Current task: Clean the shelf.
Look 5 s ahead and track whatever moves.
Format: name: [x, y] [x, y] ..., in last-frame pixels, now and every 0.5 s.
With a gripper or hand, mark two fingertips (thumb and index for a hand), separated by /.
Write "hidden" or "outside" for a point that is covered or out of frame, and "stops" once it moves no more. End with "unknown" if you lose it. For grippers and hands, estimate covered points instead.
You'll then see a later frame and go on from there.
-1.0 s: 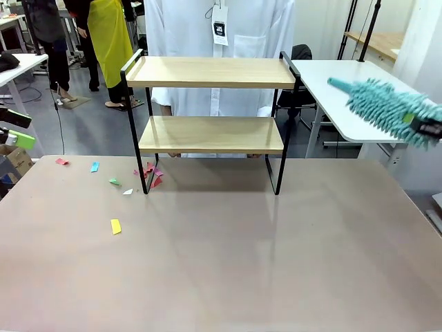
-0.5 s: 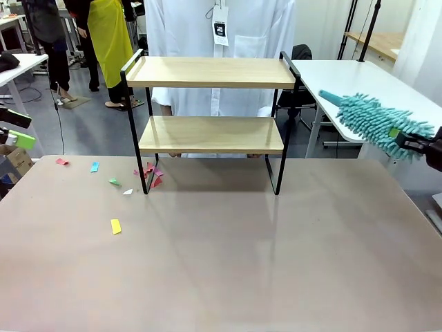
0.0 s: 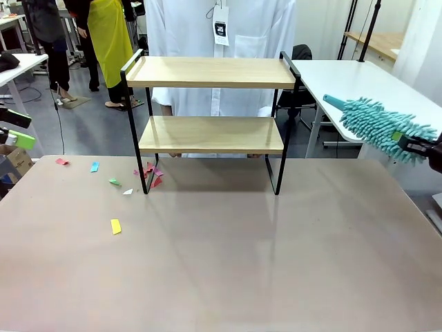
teal microfiber duster: [383, 128] [383, 128] [382, 128] [382, 128] [382, 128] [380, 127] [378, 126] [377, 126] [378, 127] [375, 126] [356, 118]
hand on the left: [177, 147]/[179, 156] [177, 147]/[179, 156] [177, 147]/[179, 156] [176, 147]/[178, 156] [176, 147]/[178, 156] [176, 147]/[178, 156] [176, 147]/[178, 156] [180, 144]/[182, 154] [185, 141]/[186, 151] [184, 141]/[186, 151] [180, 142]/[181, 152]
hand on the right: [251, 147]/[249, 157] [297, 137]/[301, 144] [319, 128]/[326, 132] [324, 121]/[333, 122] [329, 113]/[340, 111] [329, 112]/[339, 110] [328, 111]/[338, 109] [329, 111]/[338, 109] [330, 113]/[340, 110] [328, 113]/[334, 113] [303, 113]/[299, 123]
robot's right gripper: [399, 137]/[394, 136] [398, 137]/[393, 136] [398, 137]/[393, 136] [398, 137]/[393, 136] [403, 138]/[390, 135] [426, 118]/[404, 112] outside outside outside stops

